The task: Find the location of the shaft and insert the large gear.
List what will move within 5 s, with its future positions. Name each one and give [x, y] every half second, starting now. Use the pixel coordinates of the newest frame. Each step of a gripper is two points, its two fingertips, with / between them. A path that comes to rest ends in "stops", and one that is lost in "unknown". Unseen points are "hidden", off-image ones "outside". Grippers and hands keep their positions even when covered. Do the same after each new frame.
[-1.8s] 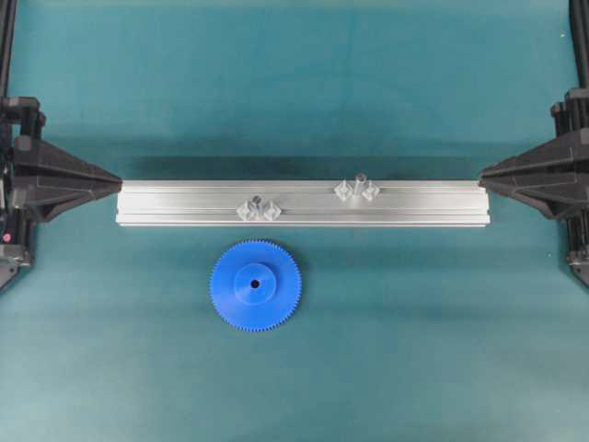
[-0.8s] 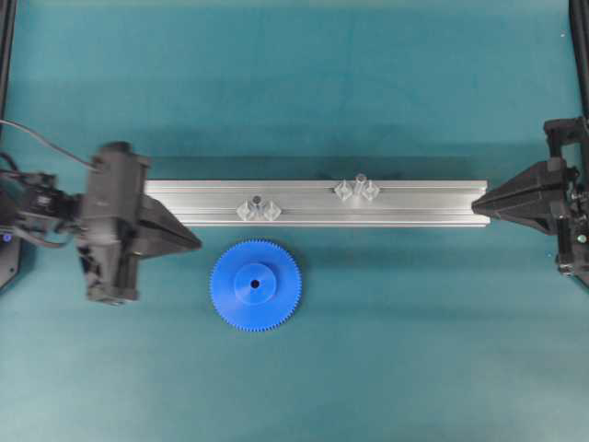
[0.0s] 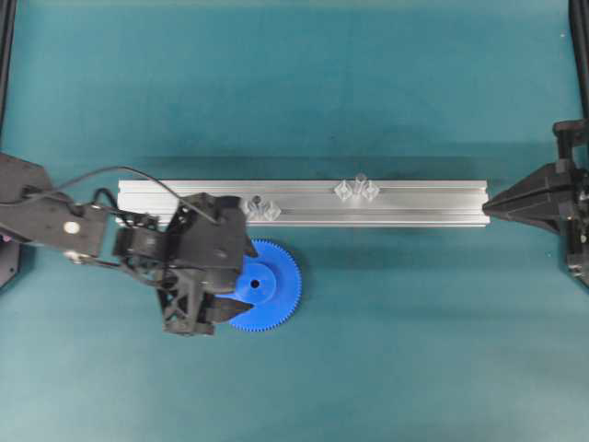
large blue gear: [255, 285] [255, 285] [255, 285] [255, 285] [255, 285] [255, 285] [255, 285] [255, 285] [268, 282] [299, 256] [344, 208]
left gripper: [258, 255]/[254, 307] [260, 256]/[254, 311] [260, 257]/[253, 312] [264, 258]/[258, 306] [263, 259]/[257, 306] [262, 262]/[257, 308] [262, 264]/[257, 306] [261, 264]/[257, 305] [273, 261]/[268, 301] [304, 235]/[295, 276] [347, 188]/[336, 228]
right gripper: [482, 205]/[482, 211] [488, 205]/[488, 211] [490, 204]/[490, 210] [491, 205]/[491, 211] [491, 205]/[491, 211] [491, 206]/[491, 212] [493, 206]/[493, 211] [494, 205]/[494, 210] [497, 205]/[497, 210] stops

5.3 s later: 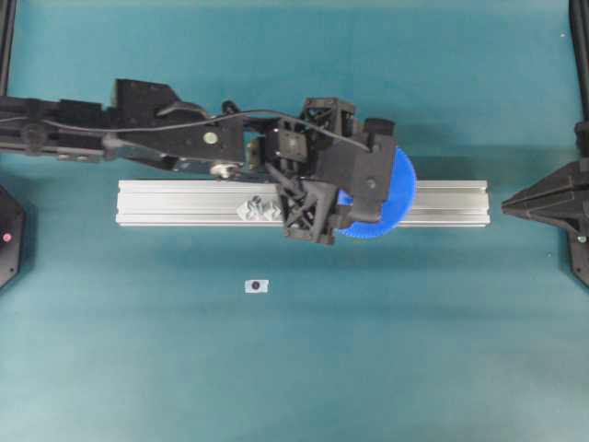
large blue gear: [367, 190] [368, 183] [367, 183] [365, 182] [365, 181] [364, 177] [364, 178] [364, 178] [364, 177] [364, 177] [358, 186]
left gripper: [371, 169]/[362, 210] [373, 163]/[364, 204] [374, 163]/[366, 204] [373, 162]/[367, 202] [372, 160]/[368, 200] [369, 155]/[366, 196] [368, 157]/[367, 197] [367, 156]/[367, 197] [369, 153]/[371, 196] [366, 140]/[370, 184] [359, 126]/[365, 176]

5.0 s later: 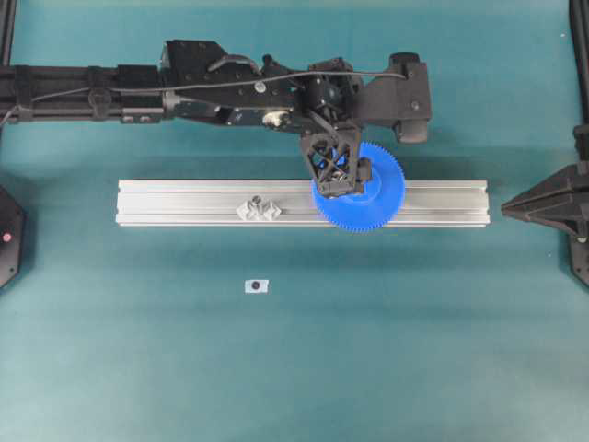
left gripper: [359, 126]/[365, 176] [359, 124]/[366, 175] [347, 130]/[353, 183] [336, 136]/[340, 192] [324, 142]/[326, 201] [297, 144]/[300, 201] [274, 146]/[279, 202] [259, 149]/[265, 203] [254, 154]/[259, 207] stops

